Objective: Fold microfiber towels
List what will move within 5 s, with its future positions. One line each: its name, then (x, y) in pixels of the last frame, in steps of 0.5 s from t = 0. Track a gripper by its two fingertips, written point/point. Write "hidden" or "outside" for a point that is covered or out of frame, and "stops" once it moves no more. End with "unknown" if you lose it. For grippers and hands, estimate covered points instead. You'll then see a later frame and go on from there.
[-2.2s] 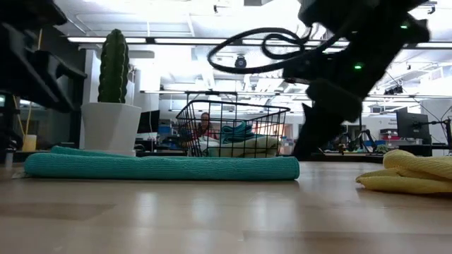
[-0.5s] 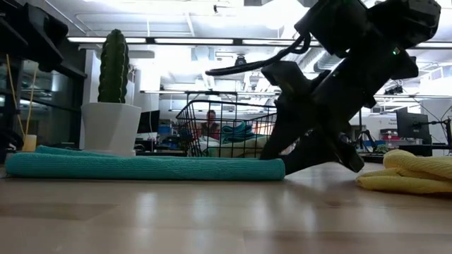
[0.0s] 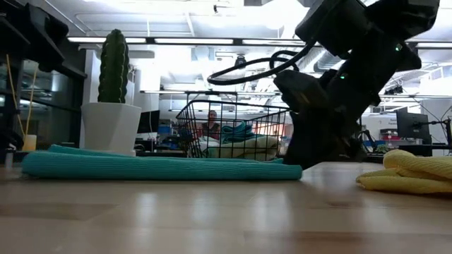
teal microfiber towel: (162, 166) (240, 164) (235, 156) (229, 148) (222, 141) (210, 143) (198, 144) (188, 146) (186, 152) (185, 156) (184, 157)
robot's left gripper: (57, 36)/(21, 18) (104, 82)/(96, 78) (121, 162)/(121, 162) (125, 164)/(125, 164) stops
robot's right gripper: (293, 187)/(293, 187) (337, 156)/(337, 156) (336, 152)/(336, 152) (298, 100)/(298, 100) (254, 72)/(254, 72) (211, 98)/(211, 98) (178, 109)/(178, 109) (146, 110)/(146, 110) (143, 106)/(148, 113) (153, 73)/(168, 88) (173, 143)/(189, 147)

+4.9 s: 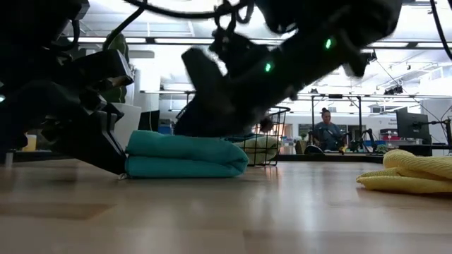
teal microfiber towel: (185, 156) (180, 160) (183, 161) (182, 162) (179, 162) (176, 162) (174, 162) (174, 162) (163, 162) (165, 157) (190, 127)
robot's left gripper: (124, 165)/(124, 165) (120, 161)/(120, 161) (105, 94)/(105, 94) (163, 117)/(163, 117) (131, 156)/(131, 156) (110, 118)/(110, 118) (92, 83)/(92, 83) stops
robot's right gripper: (177, 129)/(193, 134) (164, 146)/(180, 148) (184, 142)/(199, 142) (201, 162)/(215, 162) (200, 162)/(214, 162) (200, 141)/(213, 143) (236, 132)/(252, 141) (215, 151)/(233, 164) (205, 167)/(224, 180) (211, 168)/(212, 169) (253, 93)/(253, 93)

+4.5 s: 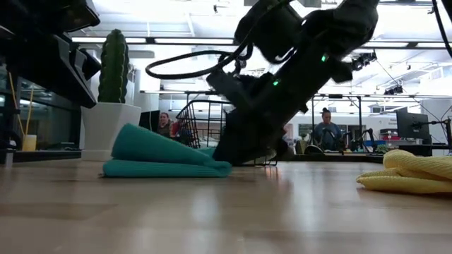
teal microfiber towel: (165, 157) (190, 127) (216, 97) (219, 105) (214, 131) stops
yellow microfiber towel: (412, 174) (412, 174) (412, 174) (412, 174) (412, 174) (412, 174) (412, 174) (412, 174) (412, 174) (412, 174) (375, 161)
robot's right gripper: (211, 168)/(212, 169) (253, 93)/(253, 93) (232, 52)/(232, 52) (223, 85)/(223, 85) (222, 126)/(222, 126) (211, 119)/(210, 118) (219, 116)/(213, 107) (262, 79)/(262, 73) (345, 79)/(345, 84) (376, 154)/(383, 165) (394, 155)/(400, 169)

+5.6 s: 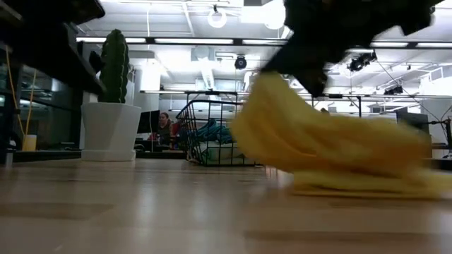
yellow microfiber towel: (331, 145) (216, 108) (220, 119) (218, 122) (215, 125) (214, 126) (214, 126) (215, 126) (212, 128) (187, 128) (158, 143)
robot's left gripper: (100, 76)/(100, 76) (125, 45)/(123, 43) (140, 43)/(121, 23) (194, 17)/outside (222, 44)/(221, 36) (230, 32)/(227, 15) (235, 63)/(236, 54) (242, 47)/(243, 41) (234, 36)/(234, 36) (120, 28)/(120, 28) (60, 77)/(60, 77)
robot's right gripper: (264, 78)/(264, 79) (228, 4)/(228, 4) (226, 19)/(226, 19) (226, 30)/(226, 30) (227, 34)/(227, 34) (227, 35)/(227, 35) (227, 33)/(227, 33) (227, 33)/(227, 33) (228, 38)/(228, 38) (231, 58)/(231, 58) (255, 119)/(251, 131)

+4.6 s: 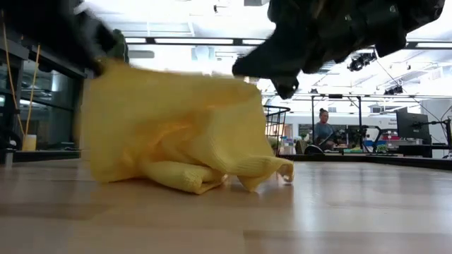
yellow microfiber towel: (181, 128) (153, 146) (150, 146) (147, 146) (179, 116) (211, 85) (207, 70) (172, 105) (132, 152) (119, 175) (120, 176)
robot's left gripper: (104, 45)/(104, 45) (51, 78)/(51, 78) (44, 84)/(44, 84) (44, 84)/(44, 84) (67, 86)/(67, 86) outside outside outside (48, 32)/(48, 32) outside outside
robot's right gripper: (233, 67)/(233, 68) (270, 136)/(265, 148) (301, 153)/(291, 163) (274, 176)/(266, 184) (309, 171)/(308, 172) (329, 34)/(329, 34) (301, 5)/(301, 5) (307, 11)/(307, 11) (353, 30)/(353, 31) (319, 58)/(319, 58) (246, 180)/(230, 174)

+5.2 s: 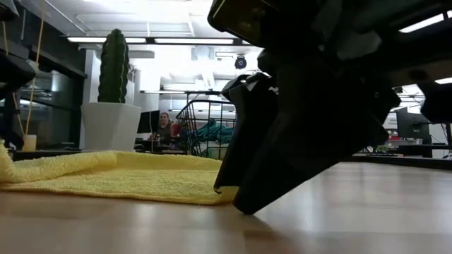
yellow microfiber towel: (120, 176) (120, 178) (157, 183) (185, 161) (205, 138) (201, 145) (203, 153) (201, 155) (201, 161) (199, 167) (198, 170)
robot's left gripper: outside outside outside outside outside (97, 61)/(97, 61) (119, 95)/(119, 95) (127, 109)/(127, 109) (131, 122)/(131, 122) (133, 124)/(134, 125) (135, 112)/(135, 119)
robot's right gripper: (242, 204)/(223, 190) (239, 204)/(237, 202) (361, 221)/(361, 221) outside (436, 75)/(436, 75) (326, 108)/(326, 108) (306, 118)/(306, 118) (303, 127)/(303, 127) (308, 137)/(308, 137) (304, 136)/(304, 136) (306, 138)/(308, 133)

